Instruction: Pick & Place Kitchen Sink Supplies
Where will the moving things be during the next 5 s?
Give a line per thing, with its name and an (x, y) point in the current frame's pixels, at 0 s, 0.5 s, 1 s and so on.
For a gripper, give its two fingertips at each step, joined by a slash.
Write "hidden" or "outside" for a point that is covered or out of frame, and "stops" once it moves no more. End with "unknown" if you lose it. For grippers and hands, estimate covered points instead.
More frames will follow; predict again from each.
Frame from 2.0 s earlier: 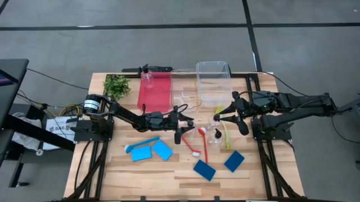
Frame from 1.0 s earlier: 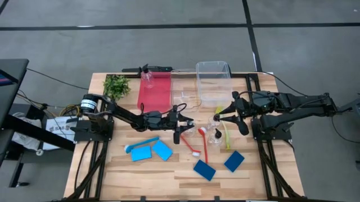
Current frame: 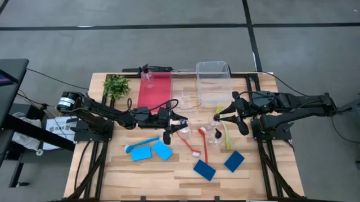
clear soap dispenser with black pump: (185, 128) (182, 122) (167, 112) (164, 103) (159, 93) (159, 87) (160, 83) (161, 79) (162, 75) stops
left gripper: (188, 118)/(188, 125) (185, 112)/(186, 118) (170, 101)/(172, 108) (165, 92)/(168, 98) (158, 82)/(162, 86) (156, 75)/(161, 80) (157, 72)/(162, 77) (158, 69)/(163, 73) (159, 66)/(164, 70) stops

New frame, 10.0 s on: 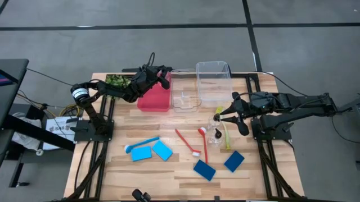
left gripper: (164, 66)/(168, 69) (163, 66)/(168, 69) (163, 66)/(169, 69) (164, 67)/(170, 70) (164, 67)/(171, 71) (162, 65)/(170, 71) (159, 63)/(167, 70) (162, 78)/(169, 86) (171, 109)/(171, 120) (175, 125)/(172, 137) (175, 127)/(171, 139)
right gripper: (219, 114)/(220, 120) (219, 114)/(220, 120) (219, 114)/(220, 120) (219, 114)/(220, 120) (219, 114)/(220, 120) (219, 114)/(220, 120) (220, 114)/(220, 120) (221, 119)/(222, 124) (223, 128)/(225, 134) (226, 133)/(228, 138) (228, 133)/(230, 138)

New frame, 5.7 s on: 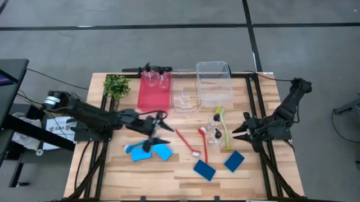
left gripper: (174, 131)/(170, 143) (166, 134)/(161, 146) (160, 137)/(154, 148) stops
right gripper: (232, 132)/(233, 137) (228, 134)/(229, 139) (225, 135)/(225, 141) (224, 133)/(224, 142) (222, 130)/(221, 142) (220, 128)/(219, 139) (218, 128)/(217, 140) (216, 129)/(215, 141) (216, 130)/(215, 140) stops

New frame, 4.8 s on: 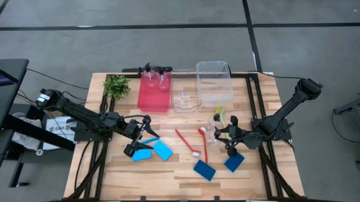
clear soap dispenser with black pump: (213, 137) (213, 138) (214, 138) (214, 138) (214, 137) (213, 137) (212, 137) (208, 137) (199, 136) (189, 134) (177, 135)
left gripper: (160, 137)/(154, 148) (159, 137)/(153, 149) (159, 137)/(153, 149) (159, 137)/(153, 149) (159, 137)/(153, 149) (159, 137)/(153, 149) (160, 136)/(154, 148) (163, 133)/(158, 145) (169, 130)/(165, 141) (175, 127)/(172, 138) (179, 124)/(177, 136)
right gripper: (215, 131)/(214, 138) (214, 131)/(214, 138) (215, 130)/(214, 139) (216, 129)/(215, 141) (216, 130)/(216, 140) (216, 130)/(216, 139) (215, 132)/(215, 139) (210, 132)/(210, 139) (201, 130)/(201, 137) (191, 128)/(191, 135) (178, 128)/(178, 136)

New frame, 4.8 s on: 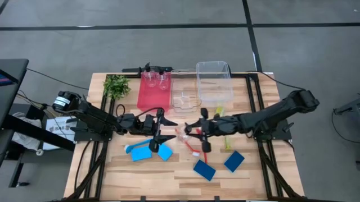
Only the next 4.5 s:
clear soap dispenser with black pump: (184, 133) (172, 136) (170, 137) (169, 137) (169, 137) (169, 137) (169, 137) (169, 137) (165, 133) (162, 129)
left gripper: (178, 125)/(177, 136) (179, 124)/(177, 136) (179, 126)/(177, 138) (179, 129)/(177, 140) (178, 130)/(177, 139) (178, 129)/(177, 137) (178, 129)/(177, 136) (178, 129)/(178, 136) (173, 125)/(172, 132) (168, 121)/(167, 129)
right gripper: (186, 127)/(186, 134) (173, 130)/(173, 137) (170, 131)/(170, 138) (170, 131)/(170, 138) (170, 130)/(170, 138) (170, 130)/(170, 138) (170, 129)/(170, 139) (172, 128)/(172, 140) (180, 126)/(180, 138) (188, 124)/(188, 136)

